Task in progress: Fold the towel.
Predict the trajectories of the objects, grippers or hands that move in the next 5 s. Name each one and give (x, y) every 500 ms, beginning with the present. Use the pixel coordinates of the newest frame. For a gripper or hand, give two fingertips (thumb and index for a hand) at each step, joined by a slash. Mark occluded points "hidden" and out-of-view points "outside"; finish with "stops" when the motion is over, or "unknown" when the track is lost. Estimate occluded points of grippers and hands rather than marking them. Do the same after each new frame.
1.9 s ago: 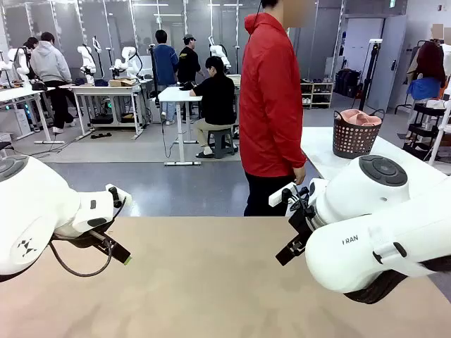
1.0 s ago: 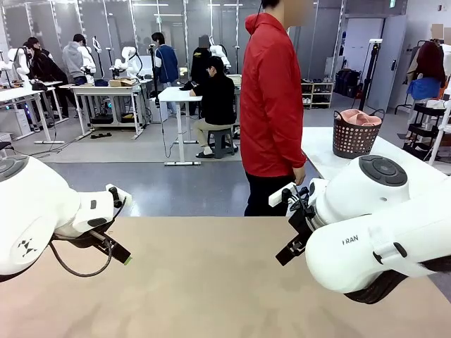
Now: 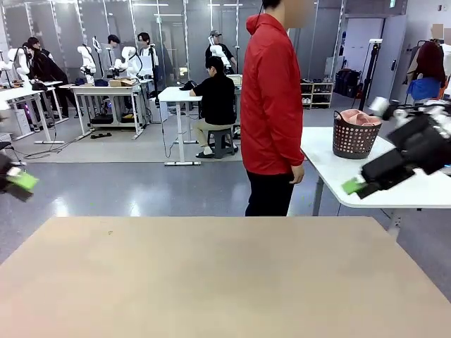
pink towel: (357, 128) (356, 129) (355, 129) (321, 139) (256, 149) (256, 163) (296, 193) (311, 207) (315, 191) (280, 205) (236, 228)
black perforated basket: (356, 135) (355, 135) (354, 135) (323, 146) (259, 154) (257, 171) (297, 203) (313, 213) stops
hand on the left: (302, 177)/(295, 184) (321, 150)/(321, 158) (340, 123)/(347, 132) (296, 130)/(302, 142) (232, 131)/(234, 146) (231, 137)/(228, 155) (265, 161)/(258, 180) (300, 184)/(296, 198) (307, 179)/(302, 192) (284, 182)/(279, 194) (256, 189)/(252, 200)
hand on the right: outside outside outside (304, 121)/(311, 125) (251, 127)/(258, 129) (263, 138)/(270, 142) (302, 159)/(313, 168) (321, 170)/(331, 182) (329, 173)/(337, 180) (329, 163)/(339, 170) (329, 150)/(341, 158)
robot's left gripper: (34, 188)/(32, 199) outside outside stops
robot's right gripper: (358, 198)/(345, 191) (423, 216)/(433, 199) (434, 227)/(446, 207) (439, 230)/outside stops

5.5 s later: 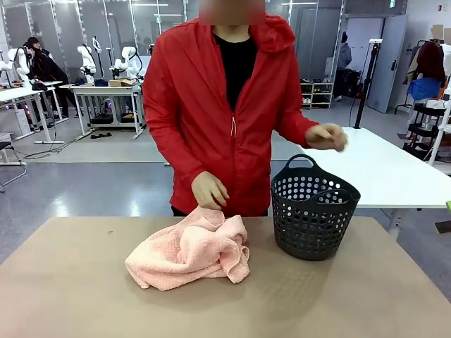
pink towel: (192, 251) (195, 233) (198, 215) (196, 208) (190, 208) (189, 202) (191, 199) (193, 206) (194, 213) stops
hand on the left: (227, 196)/(224, 205) (210, 175)/(208, 183) (194, 153)/(192, 161) (171, 149)/(172, 158) (145, 158)/(148, 168) (126, 149)/(132, 158) (119, 136)/(125, 143) (121, 135)/(122, 144) (124, 135)/(120, 146) (126, 133)/(121, 144) (127, 132)/(121, 144)
hand on the right: (328, 137)/(343, 146) (293, 141)/(299, 153) (257, 146)/(255, 161) (239, 149)/(237, 163) (233, 152)/(236, 163) (254, 142)/(253, 151) (280, 132)/(273, 140) (284, 134)/(282, 144) (289, 136)/(290, 148) (293, 136)/(295, 149) (294, 136)/(296, 149)
robot's left gripper: outside outside outside outside outside outside outside outside outside outside (41, 167)/(46, 129)
robot's right gripper: (438, 230)/(450, 210) (438, 230)/(450, 210) (438, 230)/(450, 210) (438, 230)/(450, 210) (438, 230)/(450, 210) (438, 230)/(450, 210) (438, 230)/(450, 210) (438, 230)/(450, 210) outside (423, 134)/(435, 160) (362, 125)/(369, 161)

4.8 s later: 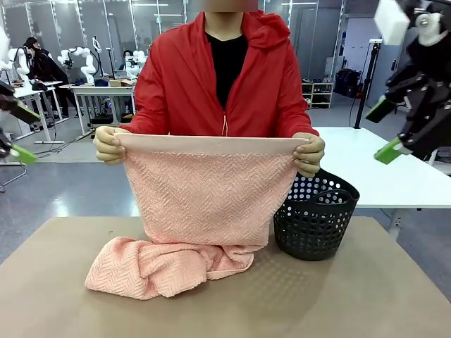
pink towel: (195, 213) (195, 214) (195, 213) (196, 212) (196, 210) (197, 209) (197, 209) (196, 209) (195, 210) (197, 210) (204, 208)
hand on the left: (127, 132)/(121, 143) (127, 133)/(119, 145) (128, 132)/(118, 144) (130, 131)/(119, 141) (128, 129)/(120, 137) (125, 128)/(120, 134) (125, 127)/(121, 134) (125, 127)/(122, 134) (124, 138)/(120, 145) (129, 212)/(118, 220) (156, 240)/(143, 249)
hand on the right: (295, 136)/(297, 149) (294, 136)/(296, 149) (295, 134)/(295, 147) (296, 132)/(295, 145) (298, 130)/(296, 141) (299, 129)/(296, 138) (298, 128)/(296, 136) (296, 127)/(295, 135) (296, 131)/(292, 141) outside outside
robot's left gripper: (26, 154)/(31, 118) (40, 169)/(46, 131) (49, 166)/(58, 127) (102, 138)/(112, 104) (129, 132)/(140, 104) (140, 152)/(151, 129) (147, 153)/(147, 152) (147, 156)/(149, 151) (148, 155)/(148, 155) stops
robot's right gripper: (377, 123)/(385, 158) (361, 127)/(368, 162) (355, 125)/(363, 160) (302, 105)/(307, 135) (280, 102)/(284, 127) (276, 131)/(280, 152) (274, 161)/(274, 161) stops

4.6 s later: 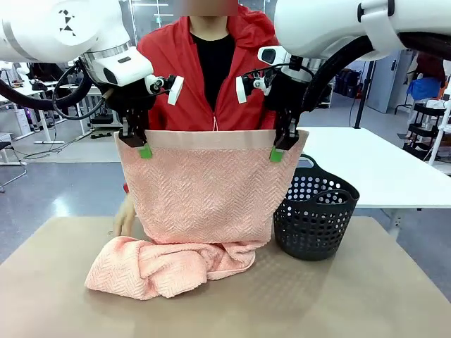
pink towel: (197, 210) (205, 208) (205, 208) (205, 208) (212, 207) (211, 180) (211, 179) (211, 180) (212, 187) (212, 193) (212, 196)
hand on the left: (130, 230)/(117, 238) (162, 243)/(149, 252) outside outside outside (173, 73)/(167, 79) (161, 87)/(154, 93) (147, 102)/(140, 109) (126, 119)/(119, 131) (122, 128)/(112, 148) (122, 133)/(130, 149)
hand on the right: outside outside outside outside outside outside outside (292, 122)/(287, 128) (272, 116)/(265, 125) (299, 124)/(307, 141) (300, 129)/(296, 141)

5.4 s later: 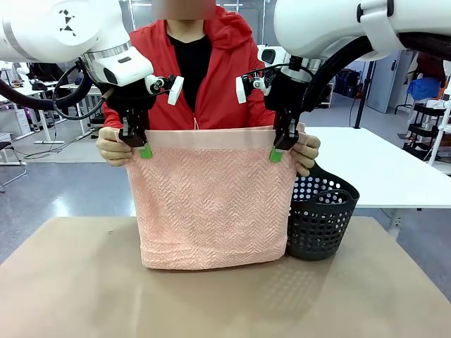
pink towel: (212, 196) (212, 195) (212, 194) (211, 191) (210, 190) (208, 189) (208, 189) (208, 189) (207, 188) (207, 186) (207, 178)
black perforated basket: (314, 213) (314, 213) (314, 213) (314, 213) (314, 213) (314, 213) (314, 213) (314, 213) (316, 213) (319, 213) (325, 213)
hand on the left: (122, 131)/(130, 148) (124, 129)/(131, 144) (127, 127)/(131, 141) (124, 126)/(128, 137) (121, 123)/(124, 134) (117, 123)/(122, 135) (117, 122)/(122, 133) (123, 136)/(127, 148) (142, 188)/(137, 202) (160, 237)/(145, 253) outside
hand on the right: (300, 129)/(296, 140) (298, 128)/(292, 138) (297, 127)/(288, 136) (297, 126)/(289, 137) (296, 124)/(289, 135) (294, 122)/(289, 135) (294, 122)/(289, 135) (291, 146)/(278, 160) (278, 188)/(269, 204) (267, 224)/(263, 242) outside
robot's left gripper: (148, 156)/(148, 156) (143, 157)/(151, 138) (135, 126)/(142, 99) (134, 133)/(141, 104) (144, 147)/(150, 122) (148, 153)/(152, 138) (149, 148)/(150, 145) stops
robot's right gripper: (274, 160)/(274, 161) (273, 147)/(276, 162) (281, 108)/(282, 133) (278, 113)/(280, 140) (267, 126)/(269, 150) (267, 147)/(267, 149) stops

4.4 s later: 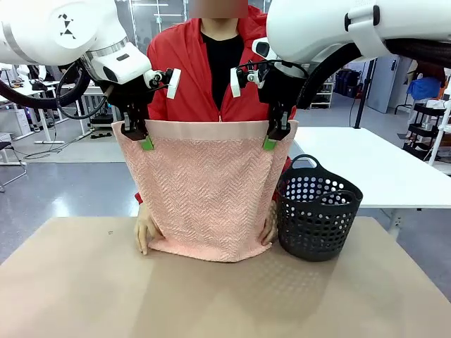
pink towel: (206, 187) (207, 179) (208, 171) (208, 165) (209, 160) (209, 157) (206, 161) (206, 161) (207, 160) (209, 159) (209, 153)
black perforated basket: (318, 213) (324, 213) (330, 213) stops
hand on the left: (160, 237)/(145, 253) outside outside outside outside outside (119, 118)/(111, 144) (118, 124)/(128, 137) (119, 125)/(129, 137) (125, 125)/(133, 137) (127, 120)/(135, 131)
hand on the right: (267, 224)/(263, 242) outside outside outside outside outside (299, 132)/(302, 146) (297, 129)/(282, 138) (298, 129)/(283, 137) (295, 128)/(283, 138) (292, 123)/(278, 130)
robot's left gripper: (150, 148)/(150, 147) (150, 148)/(150, 147) (150, 148)/(150, 147) (150, 148)/(150, 147) (150, 148)/(150, 147) (150, 148)/(150, 147) (150, 148)/(150, 147) (150, 148)/(150, 147) (149, 152)/(152, 143) (143, 147)/(149, 126) (117, 113)/(118, 89)
robot's right gripper: (267, 147)/(267, 149) (267, 147)/(267, 149) (267, 147)/(267, 149) (267, 147)/(267, 149) (267, 147)/(267, 149) (267, 147)/(267, 149) (267, 147)/(267, 149) (267, 147)/(267, 149) (266, 143)/(267, 152) (267, 132)/(268, 147) (298, 83)/(297, 105)

